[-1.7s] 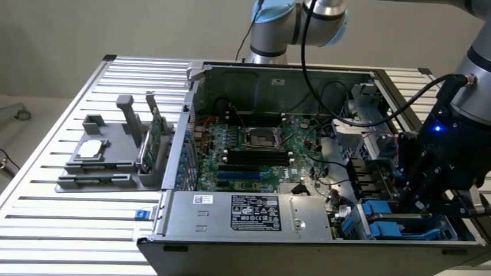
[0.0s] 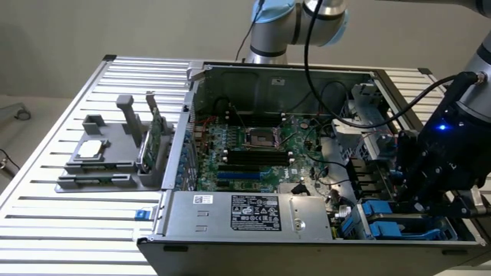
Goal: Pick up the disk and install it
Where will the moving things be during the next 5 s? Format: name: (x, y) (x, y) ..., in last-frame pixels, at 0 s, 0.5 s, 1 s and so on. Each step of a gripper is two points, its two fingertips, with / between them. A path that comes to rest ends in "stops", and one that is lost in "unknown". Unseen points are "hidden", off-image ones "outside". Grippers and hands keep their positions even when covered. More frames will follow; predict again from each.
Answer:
gripper: (408, 210)/(403, 202) (410, 212)/(401, 198) (412, 209)/(403, 195) (415, 209)/(406, 194) (420, 209)/(410, 194) (422, 208)/(412, 194) (427, 208)/(417, 193) (430, 208)/(420, 193) stops

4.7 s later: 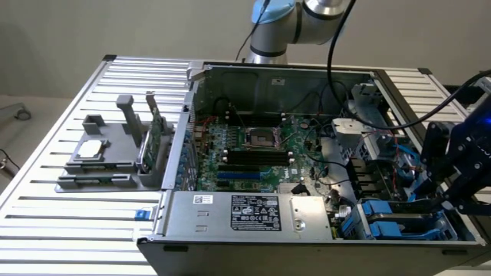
gripper: (432, 209)/(422, 194) (433, 209)/(422, 194) (430, 206)/(425, 198) (429, 204)/(426, 200) (428, 204)/(425, 199) (425, 203)/(422, 199) (419, 203)/(416, 199) (416, 203)/(413, 199) stops

